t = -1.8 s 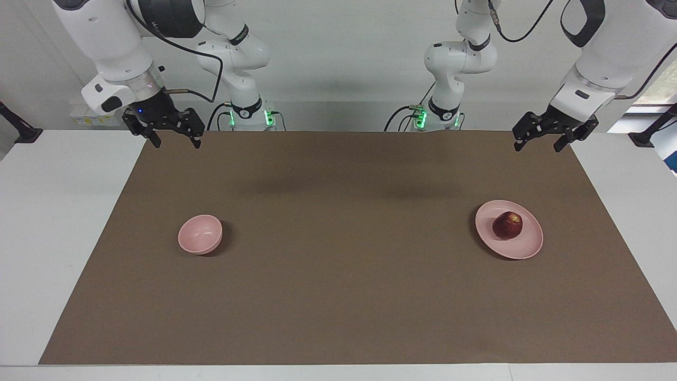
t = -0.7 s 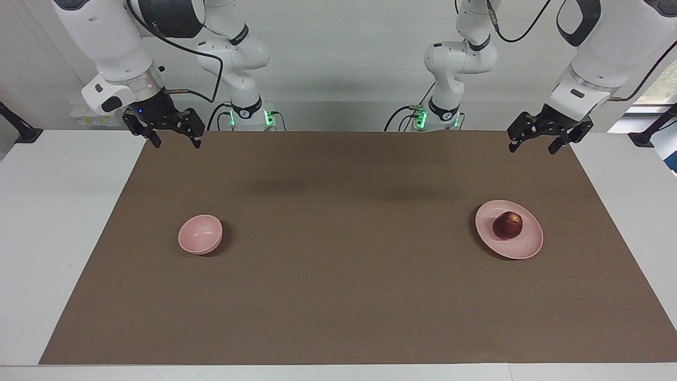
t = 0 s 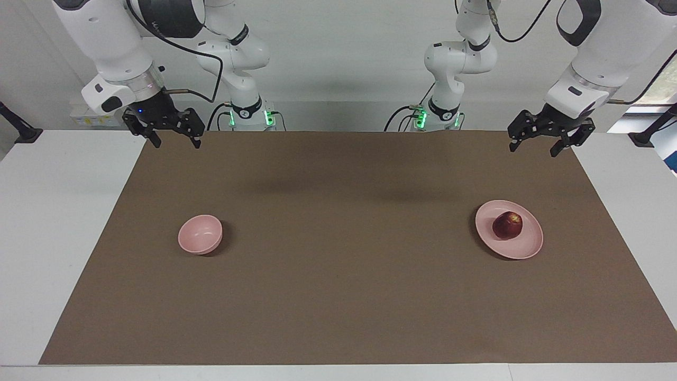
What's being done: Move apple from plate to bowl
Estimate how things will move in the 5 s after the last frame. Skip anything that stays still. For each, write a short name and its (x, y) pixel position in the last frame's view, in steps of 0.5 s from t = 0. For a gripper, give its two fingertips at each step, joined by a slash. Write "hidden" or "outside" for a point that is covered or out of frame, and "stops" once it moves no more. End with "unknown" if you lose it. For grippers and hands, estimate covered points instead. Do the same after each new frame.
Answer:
red apple: (508, 224) (508, 224) (508, 224) (508, 224) (508, 224) (508, 224) (508, 224) (509, 222) (497, 219) (449, 209) (412, 195)
robot's left gripper: (514, 149)/(552, 153) (512, 148)/(550, 155) (509, 160)/(546, 166) (510, 182)/(544, 186) (504, 210)/(535, 213) (497, 223)/(527, 224) (495, 228)/(524, 229) (497, 227)/(520, 228) (486, 223)/(510, 224) (438, 215)/(458, 213) (403, 200)/(422, 199)
robot's right gripper: (160, 144)/(197, 145) (160, 144)/(197, 145) (160, 144)/(197, 145) (160, 144)/(197, 145) (160, 144)/(197, 145) (160, 144)/(197, 145) (160, 144)/(197, 145) (160, 144)/(197, 145) (159, 144)/(196, 145) (162, 140)/(198, 141) (181, 142)/(215, 138)

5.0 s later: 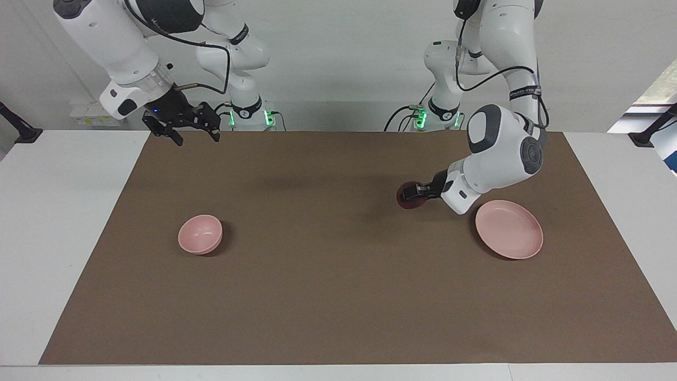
red apple: (411, 195) (386, 187) (359, 175) (328, 156) (303, 140) (290, 133) (285, 131) (285, 130) (283, 130) (276, 132) (253, 148)
robot's left gripper: (402, 200)/(421, 199) (384, 197)/(400, 194) (353, 183)/(364, 174) (321, 163)/(333, 154) (295, 148)/(308, 139) (281, 138)/(294, 131) (277, 135)/(291, 128) (277, 136)/(291, 128) (275, 135)/(290, 128) (276, 139)/(293, 130) (308, 173)/(329, 167)
robot's right gripper: (182, 142)/(216, 138) (217, 159)/(244, 145) (255, 176)/(273, 156) (274, 165)/(285, 138) (280, 156)/(288, 128) (285, 150)/(292, 122) (287, 146)/(293, 117) (287, 144)/(292, 117) (286, 143)/(292, 118) (278, 145)/(284, 121) (251, 159)/(264, 138)

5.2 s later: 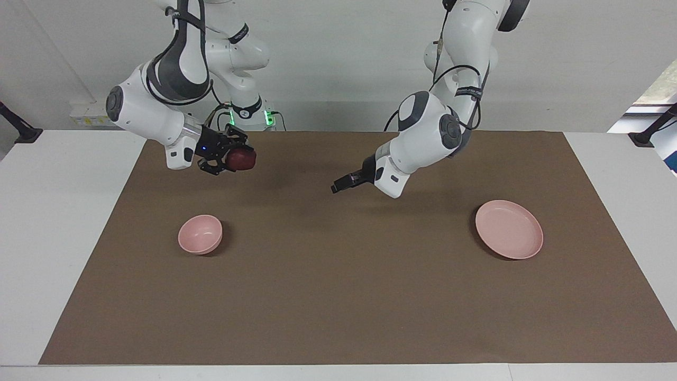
red apple: (240, 158) (219, 189) (202, 213) (200, 229) (200, 235) stops
robot's left gripper: (333, 191)/(354, 184) (375, 214)/(400, 207) (417, 228)/(442, 223) (451, 232)/(477, 228) (457, 233)/(483, 228) (477, 233)/(501, 226) (494, 210)/(521, 203) (498, 199)/(525, 192) (501, 195)/(531, 192) (517, 171)/(553, 172) (527, 139)/(565, 140)
robot's right gripper: (235, 168)/(251, 149) (206, 198)/(228, 182) (187, 221)/(212, 207) (185, 239)/(208, 224) (183, 241)/(209, 224) (184, 221)/(213, 205) (185, 195)/(220, 191) (183, 157)/(218, 159) (173, 136)/(209, 135) (168, 131)/(205, 130) (158, 130)/(195, 128)

